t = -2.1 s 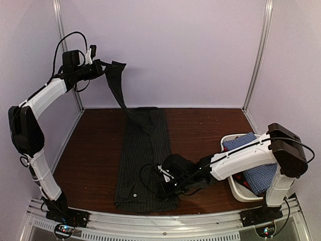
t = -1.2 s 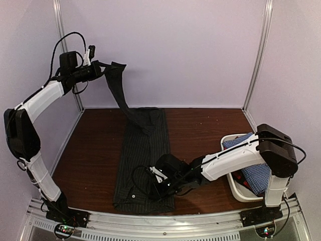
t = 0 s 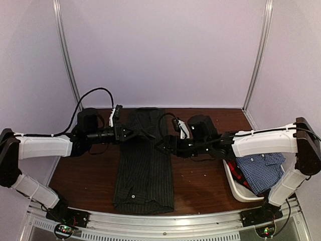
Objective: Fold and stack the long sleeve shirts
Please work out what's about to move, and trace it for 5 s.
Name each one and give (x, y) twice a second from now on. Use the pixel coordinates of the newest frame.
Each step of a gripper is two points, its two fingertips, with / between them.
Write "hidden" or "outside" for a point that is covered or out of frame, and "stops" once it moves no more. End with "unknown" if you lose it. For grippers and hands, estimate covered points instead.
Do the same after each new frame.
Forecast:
robot's left gripper: (138, 132)/(138, 132) (147, 147)/(147, 147) (147, 156)/(147, 156) (136, 159)/(141, 157) (125, 141)/(132, 139) (132, 124)/(139, 122) (139, 122)/(145, 121) (143, 122)/(148, 121) (145, 122)/(145, 122) (140, 118)/(143, 117) (138, 119)/(142, 118)
robot's right gripper: (155, 147)/(168, 150) (153, 151)/(164, 157) (156, 158)/(157, 158) (154, 166)/(154, 166) (159, 172)/(159, 172) (162, 180)/(163, 180) (164, 182)/(165, 182) stops

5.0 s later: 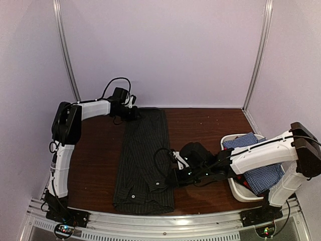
dark pinstriped shirt: (144, 163) (144, 163) (144, 163) (144, 163) (144, 163) (144, 163) (144, 163) (145, 163) (146, 163) (147, 161) (151, 159)
robot's left gripper: (138, 119)/(142, 118) (140, 117)/(143, 117) (146, 130)/(149, 129) (145, 125)/(148, 124) (142, 121)/(146, 120) (143, 132)/(146, 131) (143, 126)/(147, 125) (135, 129)/(138, 128) (137, 150)/(141, 149) (146, 146)/(150, 145) (149, 140)/(153, 139)
robot's right gripper: (165, 183)/(165, 183) (163, 192)/(163, 192) (163, 193)/(164, 192) (163, 186)/(171, 184) (157, 183)/(160, 182) (166, 197)/(168, 196) (166, 190)/(170, 189) (157, 162)/(162, 162) (161, 161)/(165, 162) (168, 158)/(173, 159) (174, 153)/(179, 154)

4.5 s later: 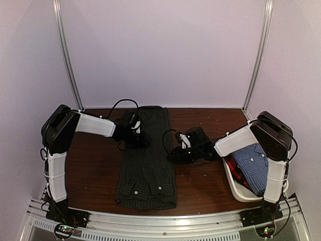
dark pinstriped shirt: (147, 161) (151, 159) (153, 158) (153, 158) (153, 158) (153, 158) (153, 158) (153, 158) (152, 145) (150, 135) (150, 134)
robot's left gripper: (146, 146)/(150, 145) (149, 140)/(153, 139) (141, 138)/(146, 137) (125, 166)/(129, 165) (123, 186)/(128, 185) (127, 188)/(132, 186) (131, 190)/(134, 189) (134, 186)/(134, 186) (133, 161)/(133, 161) (133, 140)/(133, 140) (133, 137)/(134, 137)
robot's right gripper: (168, 158)/(173, 159) (174, 153)/(179, 154) (180, 153)/(186, 153) (180, 173)/(188, 173) (180, 186)/(188, 186) (177, 188)/(184, 188) (177, 188)/(181, 189) (178, 187)/(179, 187) (169, 156)/(169, 156) (169, 144)/(169, 144) (170, 140)/(170, 140)

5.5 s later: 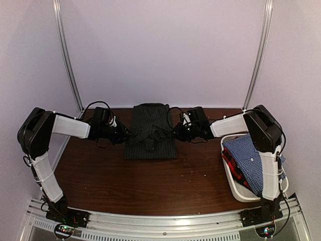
robot's left gripper: (131, 137)/(134, 134) (124, 135)/(132, 128) (127, 145)/(130, 143) (135, 140)/(137, 139) (138, 123)/(140, 122) (133, 124)/(136, 121) (133, 129)/(137, 126) (138, 127)/(142, 125) (136, 131)/(139, 129) (131, 123)/(136, 121) (123, 128)/(128, 125)
robot's right gripper: (169, 133)/(172, 135) (175, 127)/(182, 129) (159, 135)/(163, 135) (156, 141)/(159, 141) (156, 141)/(160, 141) (149, 130)/(153, 130) (152, 130)/(157, 131) (156, 127)/(161, 129) (163, 123)/(167, 126) (166, 123)/(170, 126) (170, 125)/(175, 127)

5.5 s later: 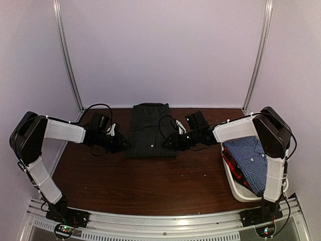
dark pinstriped shirt: (150, 132) (150, 132) (150, 132) (150, 132) (150, 132) (151, 133) (154, 138) (156, 145) (157, 147) (155, 138) (158, 146)
robot's left gripper: (126, 149)/(131, 146) (122, 156)/(127, 153) (121, 157)/(126, 155) (122, 158)/(127, 155) (126, 158)/(129, 156) (129, 158)/(129, 158) (132, 168)/(132, 168) (131, 183)/(131, 183) (130, 153)/(130, 153) (135, 125)/(135, 125) (137, 141)/(137, 141)
robot's right gripper: (162, 145)/(168, 147) (168, 156)/(174, 157) (174, 158)/(179, 159) (175, 156)/(180, 157) (175, 155)/(178, 157) (174, 155)/(176, 155) (181, 162)/(181, 162) (188, 173)/(188, 173) (184, 144)/(185, 144) (177, 123)/(177, 123) (177, 135)/(177, 135)

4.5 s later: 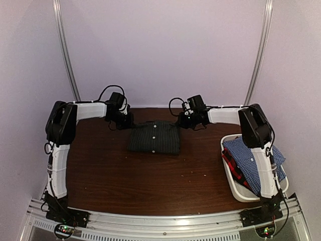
dark pinstriped shirt: (155, 138) (159, 147) (163, 164) (162, 158) stops
robot's left gripper: (135, 127)/(135, 127) (137, 143)/(137, 143) (135, 151)/(135, 151) (137, 142)/(137, 142) (135, 139)/(140, 137) (137, 134)/(141, 133) (149, 139)/(151, 139) (149, 140)/(150, 139) (145, 134)/(146, 134) (155, 139)/(157, 139) (153, 166)/(155, 166)
robot's right gripper: (176, 124)/(177, 124) (177, 136)/(177, 136) (178, 138)/(178, 138) (184, 138)/(185, 138) (187, 138)/(188, 138) (181, 129)/(187, 129) (170, 140)/(175, 139) (177, 141)/(182, 141) (180, 139)/(185, 140) (178, 134)/(185, 134) (176, 167)/(183, 166)

